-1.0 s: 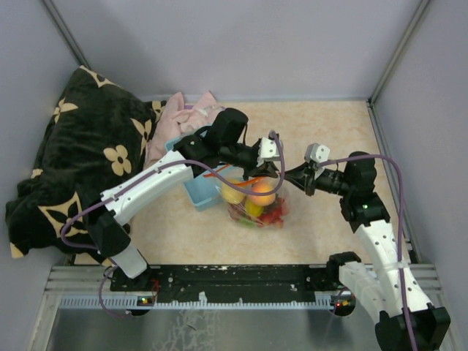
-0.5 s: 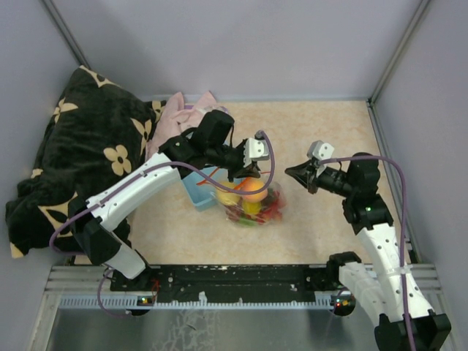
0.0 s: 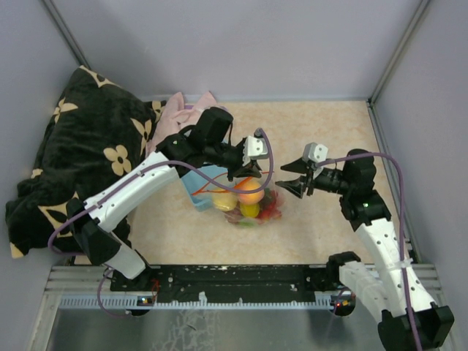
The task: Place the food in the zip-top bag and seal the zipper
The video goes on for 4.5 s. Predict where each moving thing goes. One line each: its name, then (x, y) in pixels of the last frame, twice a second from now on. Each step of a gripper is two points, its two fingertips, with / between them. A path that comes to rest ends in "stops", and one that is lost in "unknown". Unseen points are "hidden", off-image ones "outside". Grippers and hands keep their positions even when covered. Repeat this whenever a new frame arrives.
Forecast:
clear zip-top bag of fruit with red zipper: (245, 199) (249, 198) (254, 196) (258, 194) (264, 191) (276, 184) (276, 186) (261, 192) stops
robot's left gripper: (262, 175)/(262, 175) (263, 178)/(263, 178) (263, 176)/(263, 176) (253, 181)/(253, 181) (244, 189)/(244, 189) (238, 197)/(238, 197) (246, 206)/(246, 206) (247, 208)/(248, 209) (217, 189)/(230, 202) (150, 171)/(176, 177)
robot's right gripper: (275, 182)/(279, 168) (266, 178)/(267, 170) (268, 172)/(268, 171) (283, 161)/(284, 161) (294, 153)/(294, 152) (308, 146)/(308, 145) (330, 131)/(331, 130) (320, 144)/(332, 140) (318, 156)/(342, 156) (343, 165)/(370, 170)

